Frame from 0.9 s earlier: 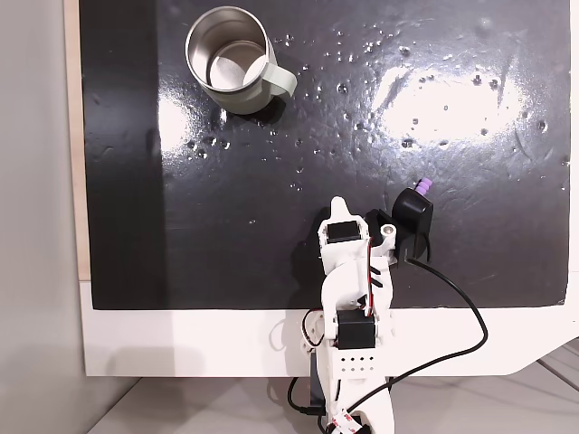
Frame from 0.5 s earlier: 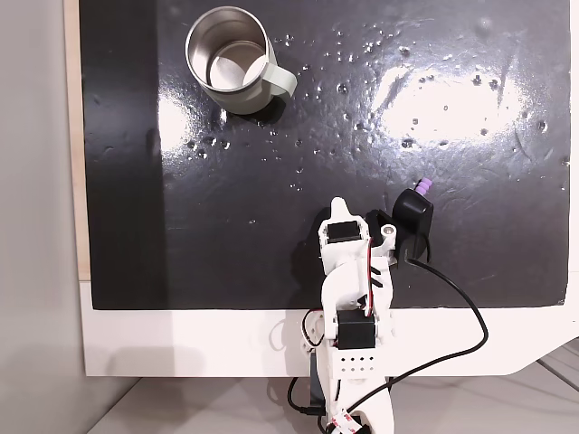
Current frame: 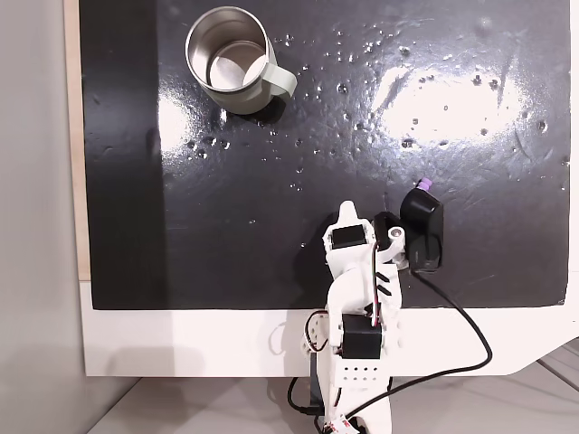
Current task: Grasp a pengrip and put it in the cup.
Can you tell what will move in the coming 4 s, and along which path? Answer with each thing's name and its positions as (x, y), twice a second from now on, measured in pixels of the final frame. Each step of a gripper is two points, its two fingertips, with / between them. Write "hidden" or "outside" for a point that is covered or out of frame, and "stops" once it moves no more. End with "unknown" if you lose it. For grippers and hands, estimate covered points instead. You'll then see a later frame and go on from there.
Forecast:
gripper: (356, 206)/(356, 206) (389, 215)/(389, 215) (430, 207)/(411, 188) (436, 208)/(410, 190) (431, 207)/(406, 189) (431, 205)/(430, 204) (417, 180)/(417, 179) (341, 121)/(341, 120) (276, 62)/(276, 60)

